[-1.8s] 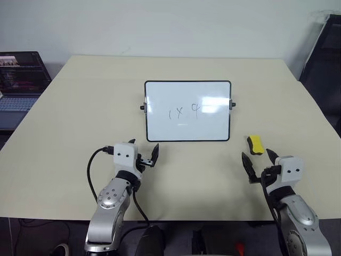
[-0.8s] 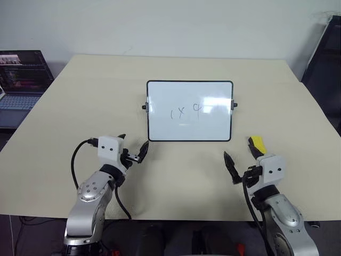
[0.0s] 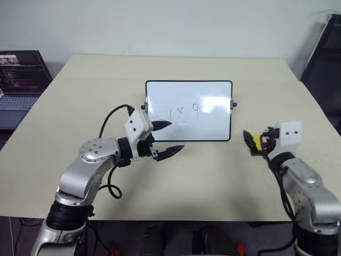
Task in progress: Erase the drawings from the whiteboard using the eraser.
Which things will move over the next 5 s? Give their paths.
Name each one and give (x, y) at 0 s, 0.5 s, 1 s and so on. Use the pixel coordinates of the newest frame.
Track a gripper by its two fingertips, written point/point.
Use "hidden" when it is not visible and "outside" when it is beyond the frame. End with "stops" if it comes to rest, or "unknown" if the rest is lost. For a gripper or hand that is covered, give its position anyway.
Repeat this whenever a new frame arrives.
yellow and black eraser: (256, 145) (256, 145) (256, 145) (242, 136) (224, 125) (207, 113) (201, 105) (200, 101) (197, 106) (194, 112) (195, 106)
left gripper: (172, 123)/(185, 146) (182, 129)/(192, 152) (183, 128)/(192, 151) (173, 127)/(185, 147) (160, 126)/(177, 141) (148, 125)/(168, 136) (156, 115)/(175, 127) (159, 113)/(177, 125) (159, 118)/(177, 130) (161, 120)/(178, 132) (162, 120)/(180, 133)
right gripper: (244, 130)/(268, 130) (247, 139)/(267, 136) (245, 141)/(262, 137) (231, 133)/(246, 129) (214, 122)/(227, 118) (198, 112)/(208, 107) (195, 106)/(204, 100) (194, 104)/(204, 98) (192, 109)/(201, 102) (188, 115)/(197, 108) (190, 109)/(198, 102)

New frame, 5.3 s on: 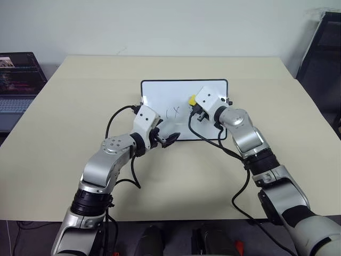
yellow and black eraser: (196, 102) (195, 115) (198, 105) (195, 113) (192, 108) (195, 115) (199, 122) (199, 124) (186, 109) (181, 111) (185, 112)
left gripper: (163, 120)/(181, 133) (165, 118)/(182, 131) (166, 118)/(183, 132) (166, 120)/(183, 132) (165, 120)/(183, 133) (160, 120)/(178, 131) (148, 118)/(167, 127) (137, 116)/(158, 123) (137, 116)/(158, 123) (136, 118)/(157, 126) (139, 120)/(159, 128)
right gripper: (190, 105)/(199, 99) (190, 118)/(199, 111) (193, 107)/(202, 101) (190, 116)/(199, 109) (187, 110)/(196, 104) (188, 117)/(197, 110) (189, 121)/(199, 115) (187, 121)/(198, 116) (177, 108)/(187, 102) (176, 114)/(184, 106) (180, 115)/(187, 108)

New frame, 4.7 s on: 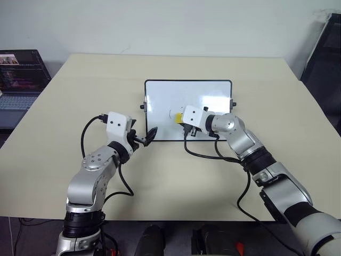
yellow and black eraser: (182, 119) (186, 107) (187, 115) (197, 112) (208, 131) (200, 133) (192, 129) (176, 106) (174, 111) (171, 115) (167, 115)
left gripper: (136, 119)/(157, 127) (140, 121)/(161, 128) (141, 120)/(161, 127) (137, 114)/(159, 121) (129, 112)/(151, 118) (134, 118)/(155, 126) (137, 115)/(158, 125) (138, 124)/(157, 134) (140, 125)/(159, 136) (143, 127)/(161, 138) (145, 127)/(163, 139)
right gripper: (178, 123)/(184, 115) (182, 110)/(189, 103) (183, 118)/(189, 110) (186, 110)/(198, 107) (197, 128)/(209, 124) (187, 130)/(199, 125) (179, 126)/(190, 119) (172, 109)/(180, 101) (170, 114)/(176, 106) (168, 119)/(172, 111) (164, 119)/(168, 110)

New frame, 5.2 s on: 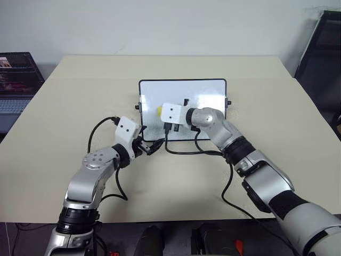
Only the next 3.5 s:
yellow and black eraser: (164, 112) (168, 106) (169, 122) (197, 110) (231, 132) (250, 146) (253, 148) (253, 148)
left gripper: (147, 126)/(165, 138) (148, 126)/(166, 138) (149, 125)/(167, 138) (155, 121)/(173, 133) (185, 128)/(197, 147) (205, 135)/(211, 158) (192, 138)/(201, 159) (146, 134)/(167, 141)
right gripper: (161, 116)/(165, 107) (164, 110)/(169, 101) (167, 126)/(170, 117) (188, 111)/(198, 105) (222, 131)/(233, 126) (242, 143)/(254, 139) (238, 140)/(259, 136) (226, 143)/(249, 134)

